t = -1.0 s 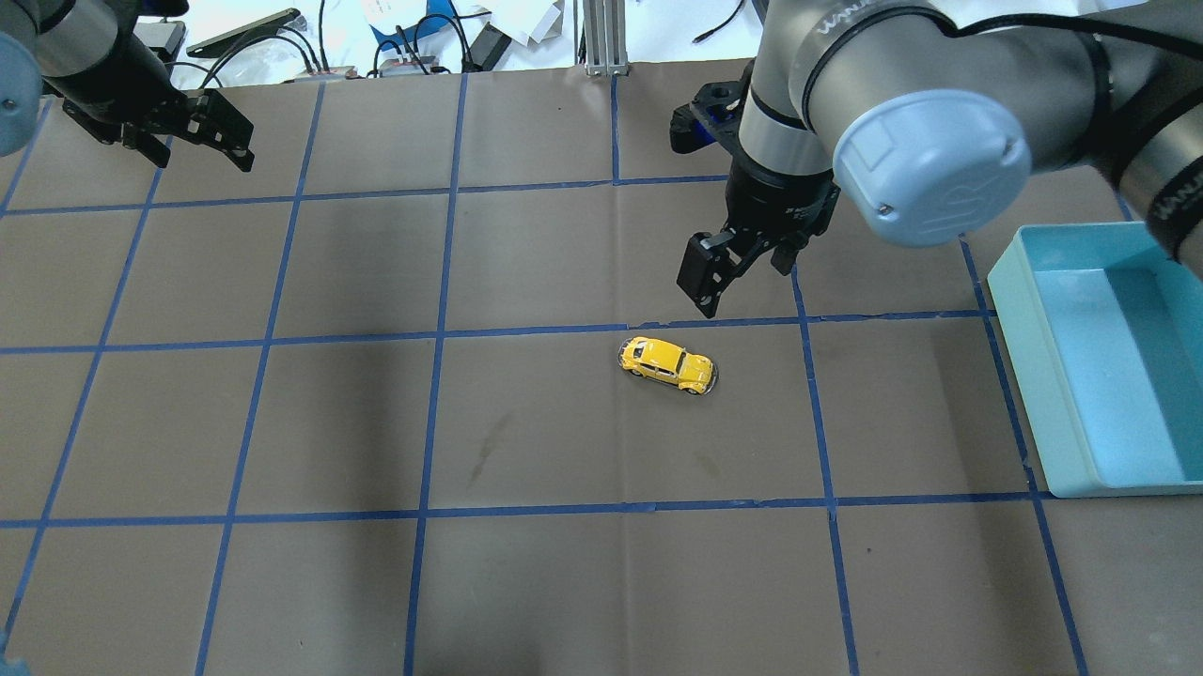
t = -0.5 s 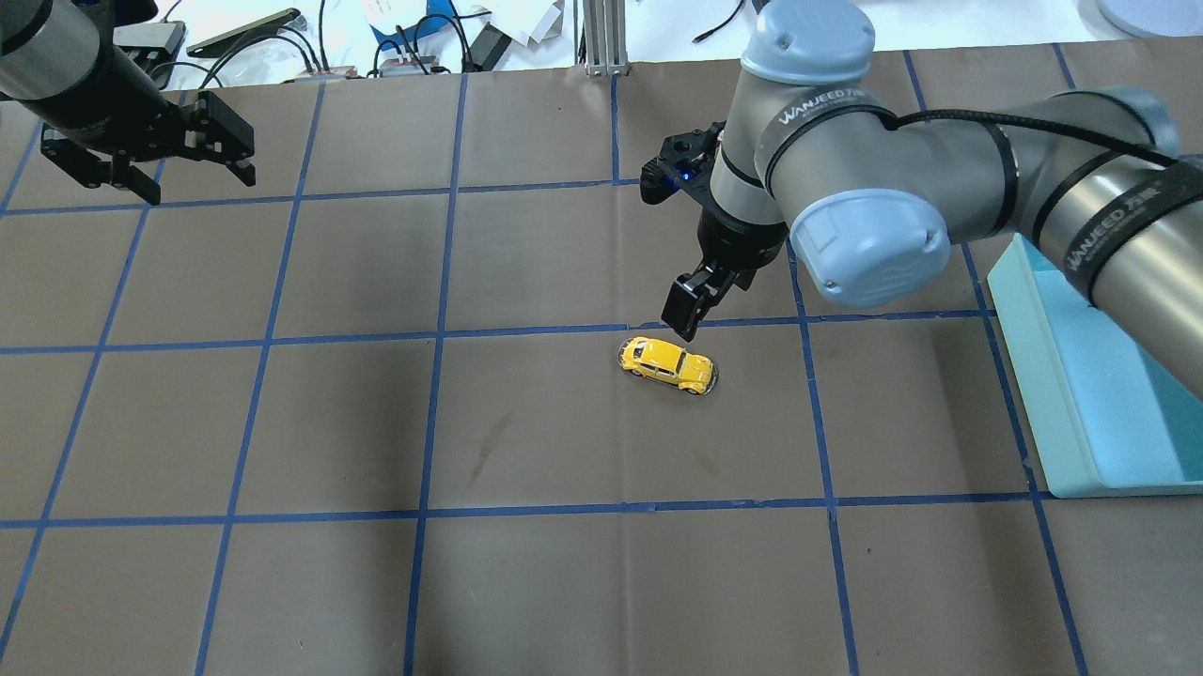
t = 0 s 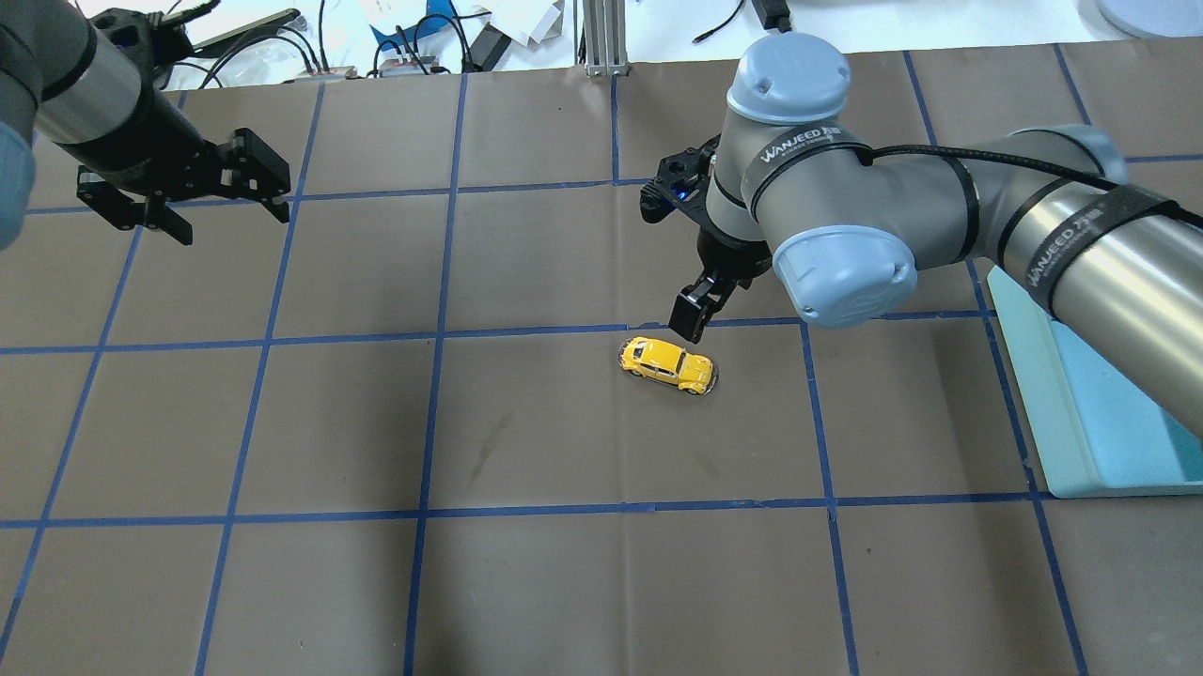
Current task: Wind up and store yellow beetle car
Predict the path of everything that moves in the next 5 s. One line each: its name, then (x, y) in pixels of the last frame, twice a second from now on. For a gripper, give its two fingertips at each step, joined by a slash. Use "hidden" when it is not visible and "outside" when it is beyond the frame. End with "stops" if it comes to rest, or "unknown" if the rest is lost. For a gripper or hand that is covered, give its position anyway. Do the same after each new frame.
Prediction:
yellow beetle toy car: (667, 364) (667, 364) (667, 364) (667, 364) (667, 364) (667, 364) (667, 364) (667, 364) (666, 366) (668, 355) (686, 342)
robot's left gripper: (215, 248)/(303, 229) (264, 260)/(353, 249) (259, 261)/(350, 254) stops
robot's right gripper: (687, 339)/(733, 290) (660, 351)/(702, 301) (663, 374)/(703, 326) (655, 382)/(694, 334) (645, 376)/(683, 327) (649, 386)/(685, 337) (649, 385)/(683, 340) (650, 388)/(683, 344) (654, 383)/(678, 351) (658, 369)/(678, 342) (681, 356)/(702, 326)

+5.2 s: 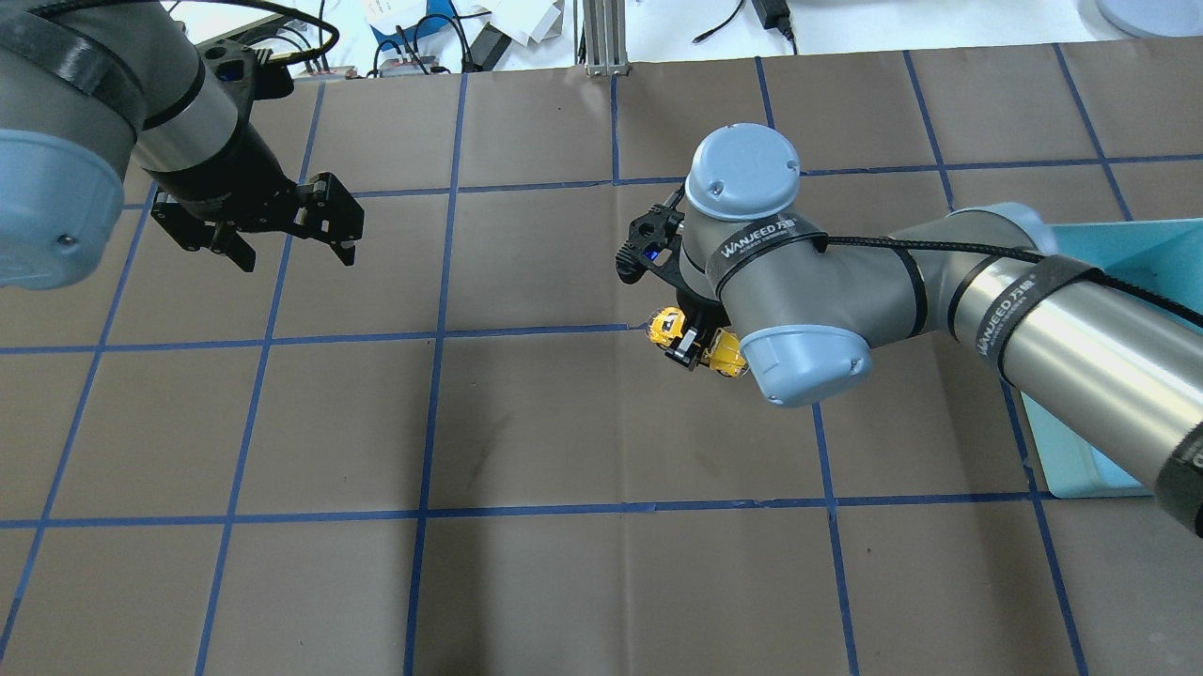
yellow beetle toy car: (697, 342) (775, 321) (910, 297) (1019, 299) (1127, 320) (1139, 338) (1119, 365) (1108, 381) stops
robot's right gripper: (693, 356)/(713, 326) (769, 337)/(787, 306) (918, 310)/(937, 281) (1068, 317)/(1098, 298) (1112, 324)/(1150, 317) (1136, 341)/(1175, 338) (1123, 362)/(1161, 360) (1107, 370)/(1162, 366) (1145, 323)/outside (1063, 269)/(1154, 268) (961, 204)/(1060, 208)

